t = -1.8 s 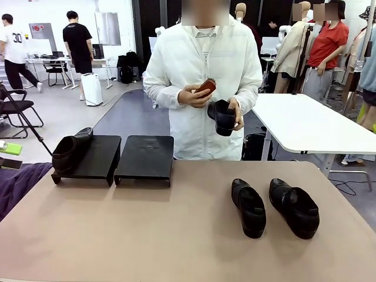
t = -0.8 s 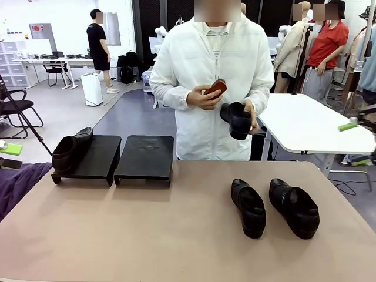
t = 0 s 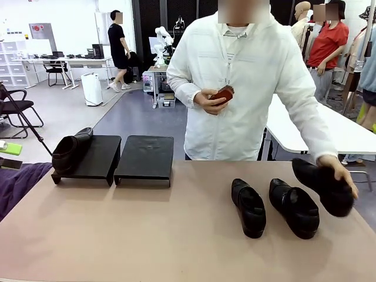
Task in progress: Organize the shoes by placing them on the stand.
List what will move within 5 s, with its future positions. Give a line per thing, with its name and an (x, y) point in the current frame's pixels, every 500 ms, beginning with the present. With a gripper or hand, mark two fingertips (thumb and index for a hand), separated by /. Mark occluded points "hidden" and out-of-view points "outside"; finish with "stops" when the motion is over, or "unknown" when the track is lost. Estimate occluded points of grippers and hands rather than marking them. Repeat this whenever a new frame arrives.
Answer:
black leather slip-on shoe: (324, 186) (331, 204) (333, 208) stops
black leather strap shoe: (249, 208) (249, 208) (249, 208) (249, 208) (249, 208) (249, 208) (249, 208) (249, 208) (249, 208) (248, 208) (256, 199)
hand on the left: (218, 92)/(226, 99) (217, 93)/(225, 101) (217, 93)/(224, 100) (202, 122)/(205, 130) (180, 163)/(177, 172) outside outside outside outside (192, 165)/(187, 174) (190, 165)/(186, 173)
hand on the right: (337, 179)/(357, 197) (347, 199)/(363, 217) (314, 177)/(326, 186) (275, 165)/(282, 171) (244, 165)/(248, 174) outside outside outside outside outside outside
robot's right gripper: outside outside outside (339, 149)/(315, 127) (282, 181)/(254, 170) (261, 193)/(235, 183) (259, 203)/(230, 198) (255, 205)/(228, 200) (247, 208)/(228, 204) (239, 209)/(233, 208) (239, 201)/(238, 201)

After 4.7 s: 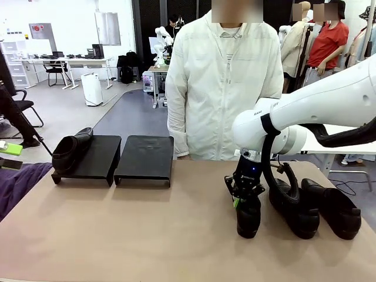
black leather strap shoe: (247, 209) (262, 193) (277, 178) (257, 190) (230, 202) (201, 215) (184, 223) stops
robot's right gripper: (237, 207)/(236, 207) (244, 191)/(243, 191) (267, 171)/(265, 171) (254, 183)/(253, 183) (204, 213)/(203, 213) (175, 226)/(173, 226) (174, 222)/(167, 221) (188, 200)/(168, 194) (279, 163)/(255, 145) (365, 183)/(348, 152) (369, 191)/(352, 159)

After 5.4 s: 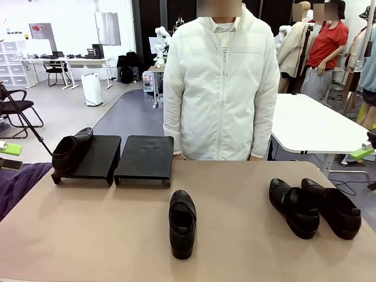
black leather strap shoe: (183, 224) (183, 224) (183, 224) (183, 224) (183, 224) (183, 224) (183, 224) (183, 224) (183, 224) (176, 214) (154, 200)
robot's left gripper: (20, 152)/(20, 165) (21, 151)/(21, 164) (119, 159)/(98, 174) (159, 201)/(130, 212) (161, 202)/(132, 212) (174, 215)/(143, 220) (179, 214)/(150, 218) (178, 221)/(152, 226) (174, 224)/(162, 226) (172, 221)/(171, 221) (141, 196)/(139, 196)

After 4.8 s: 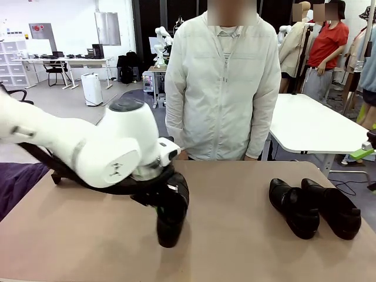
black leather strap shoe: (172, 209) (127, 187) (83, 164) (88, 164) (90, 160) (93, 155) (96, 150) (96, 153) (96, 156) stops
robot's left gripper: (162, 209)/(160, 209) (94, 172)/(93, 173) (69, 167)/(68, 167) (75, 169)/(74, 169) (71, 142)/(70, 142) (85, 138)/(84, 138) (86, 147)/(85, 147) (88, 150)/(83, 150) (96, 142)/(80, 144) (97, 132)/(73, 135) (83, 142)/(70, 152)

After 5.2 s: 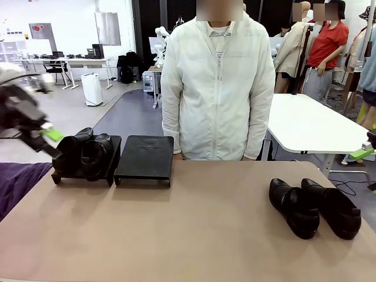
robot's left gripper: (59, 140)/(58, 155) (22, 138)/(31, 158) (31, 138)/(38, 157) stops
robot's right gripper: (370, 190)/(352, 158) (370, 190)/(352, 158) (370, 190)/(352, 158) (370, 190)/(352, 158) (363, 189)/(343, 160) (334, 179)/(305, 167) (337, 186)/(307, 177) (328, 197)/(299, 190) (327, 207)/(298, 200) (325, 210)/(296, 203) (318, 213)/(302, 210)

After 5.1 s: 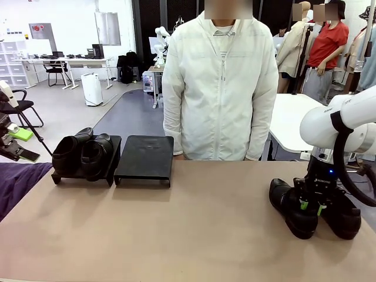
black leather strap shoe: (294, 209) (290, 205) (290, 194) (287, 186) (248, 191) (210, 197) (188, 208) (186, 214) stops
robot's right gripper: (316, 213)/(303, 210) (309, 212)/(308, 212) (308, 194)/(307, 193) (318, 192)/(317, 192) (304, 198)/(303, 198) (229, 205)/(228, 205) (199, 217)/(198, 217) (198, 219)/(195, 218) (220, 206)/(202, 201) (337, 186)/(310, 175) (371, 171)/(365, 143)

